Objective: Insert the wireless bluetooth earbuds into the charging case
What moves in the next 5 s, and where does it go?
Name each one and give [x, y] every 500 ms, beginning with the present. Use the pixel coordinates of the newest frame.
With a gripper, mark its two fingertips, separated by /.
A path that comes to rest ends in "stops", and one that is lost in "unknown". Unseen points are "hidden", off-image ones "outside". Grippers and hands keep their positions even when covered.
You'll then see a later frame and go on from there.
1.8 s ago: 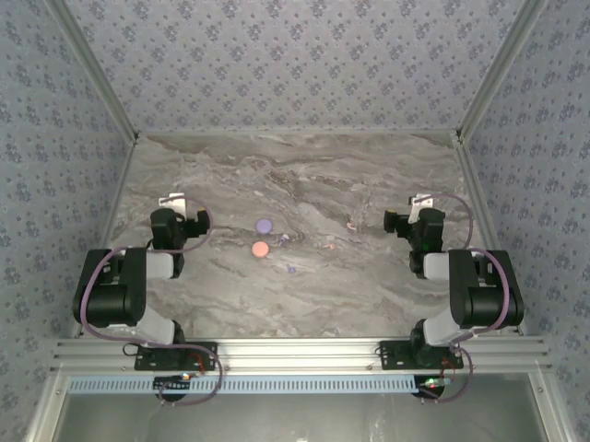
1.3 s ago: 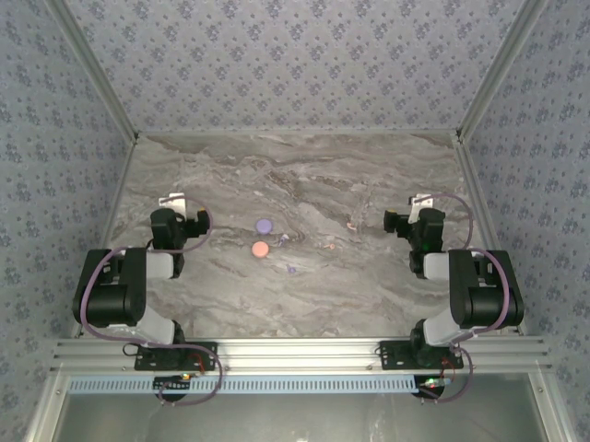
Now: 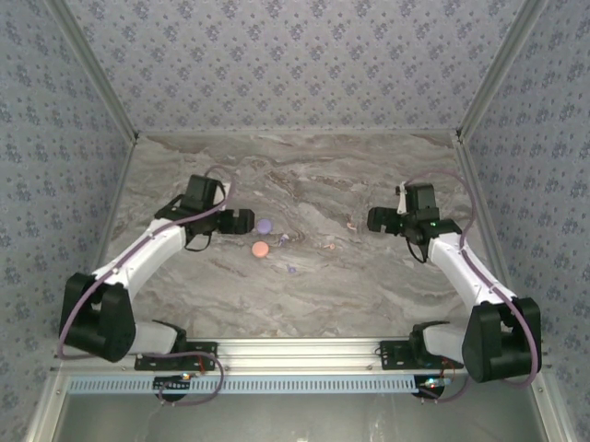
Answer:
purple charging case: [264, 226] hidden [264, 226] [264, 226] [264, 226] hidden hidden hidden hidden [301, 205] [301, 206]
robot's left gripper: [218, 220]/[248, 220] [251, 223]/[273, 227] [256, 225]/[275, 228] [255, 227]/[272, 229] [256, 226]/[271, 228] [280, 206]/[294, 210] [293, 205]/[309, 212] [280, 212]/[299, 219] [294, 215]/[298, 215] stops
robot's right gripper: [374, 217]/[406, 221] [364, 222]/[395, 223] [364, 223]/[395, 224] [364, 223]/[395, 225] [363, 224]/[394, 225] [364, 224]/[396, 226] [362, 228]/[393, 229] [343, 218]/[371, 219] [318, 195]/[326, 195] [304, 191]/[307, 191] [301, 196]/[304, 196]

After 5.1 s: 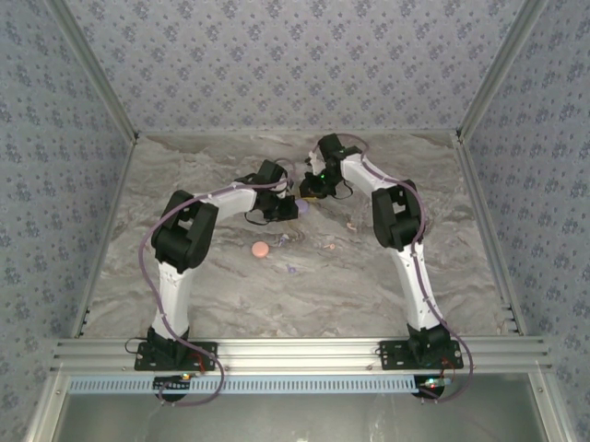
robot's left gripper: [293, 217]/[295, 216] [289, 209]/[291, 208] [289, 206]/[292, 205] [287, 203]/[292, 202] [275, 206]/[285, 201] [281, 208]/[292, 203] [290, 208]/[299, 203] [293, 208]/[301, 204] stops
robot's right gripper: [302, 197]/[304, 198] [309, 203]/[313, 204] [311, 209]/[315, 209] [317, 212]/[322, 212] [310, 201]/[317, 203] [308, 205]/[315, 207] stops

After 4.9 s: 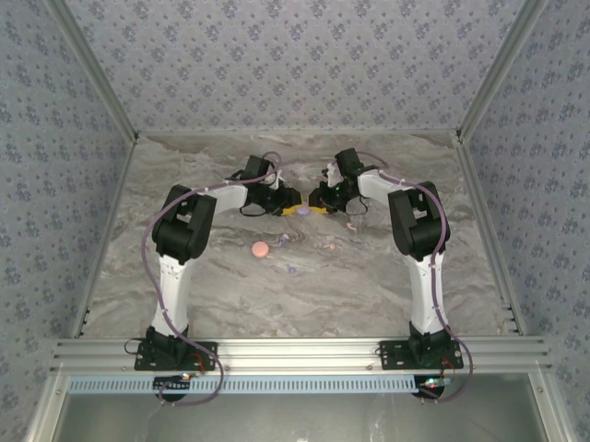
purple charging case: [303, 210] [304, 209] [301, 197] [301, 189] [306, 189] [307, 190] [307, 190] [307, 190] [307, 190] [306, 194] [305, 199]
robot's left gripper: [297, 209]/[303, 205] [299, 208]/[302, 205] [294, 203]/[298, 201] [294, 188]/[297, 187] [300, 187]/[303, 188] [302, 188]/[304, 189] [302, 189]/[306, 190] [302, 192]/[306, 193] [305, 194]/[306, 194] [302, 194]/[304, 195] [303, 202]/[305, 206]
robot's right gripper: [308, 207]/[313, 209] [309, 206]/[314, 209] [317, 197]/[325, 201] [321, 184]/[329, 185] [310, 189]/[316, 187] [308, 188]/[312, 188] [309, 188]/[310, 188] [308, 187]/[310, 186] [308, 188]/[309, 188] [312, 187]/[320, 184] [314, 201]/[325, 195]

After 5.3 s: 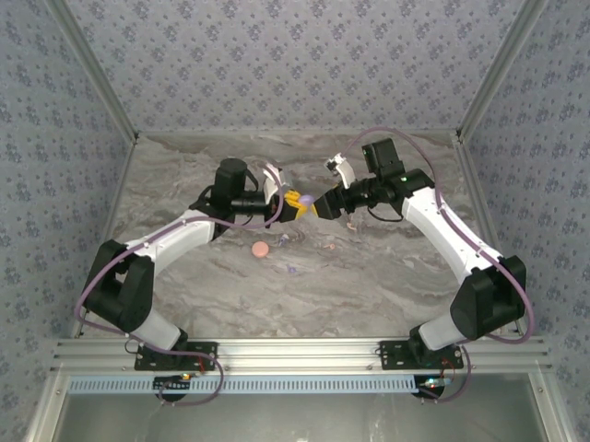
purple charging case: [305, 202] [307, 205] [308, 207] [308, 203] [298, 203] [284, 211] [277, 209] [274, 208] [272, 208] stops
robot's left gripper: [304, 203]/[305, 208] [307, 207]/[308, 211] [308, 212]/[308, 216] [306, 207]/[307, 211] [295, 206]/[297, 210] [281, 214]/[284, 218] [273, 213]/[276, 216] [270, 213]/[273, 216] stops
robot's right gripper: [312, 209]/[322, 201] [313, 208]/[324, 200] [316, 201]/[330, 194] [320, 197]/[336, 191] [328, 223]/[343, 219] [307, 257]/[320, 253] [290, 266]/[301, 261] [286, 270]/[297, 264] [286, 272]/[296, 265] [291, 269]/[296, 265] [294, 264]/[299, 261]

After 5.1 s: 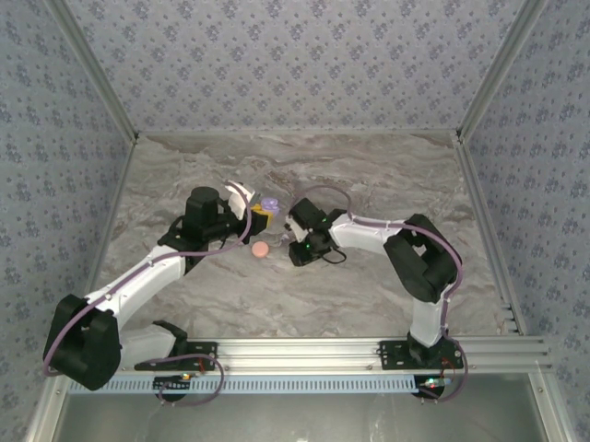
robot's right gripper: [296, 260]/[302, 258] [311, 234]/[317, 233] [312, 231]/[322, 230] [307, 234]/[314, 232] [307, 237]/[309, 236] [318, 236]/[320, 235] [328, 229]/[330, 228] [327, 227]/[329, 226] [330, 223]/[334, 222] [320, 218]/[334, 217] [318, 220]/[330, 221]

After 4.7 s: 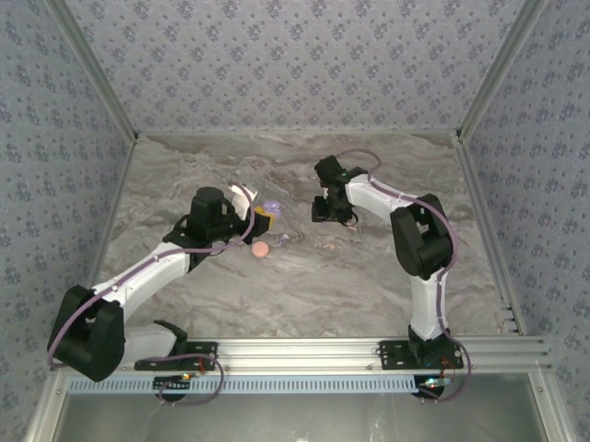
robot's right gripper: [319, 219]/[332, 220] [317, 219]/[328, 220] [316, 220]/[324, 220] [311, 224]/[316, 222] [311, 226]/[321, 222] [308, 227]/[321, 222] [310, 230]/[324, 224] [314, 230]/[327, 224] [317, 229]/[330, 224] [314, 228]/[327, 224] [312, 221]/[322, 220]

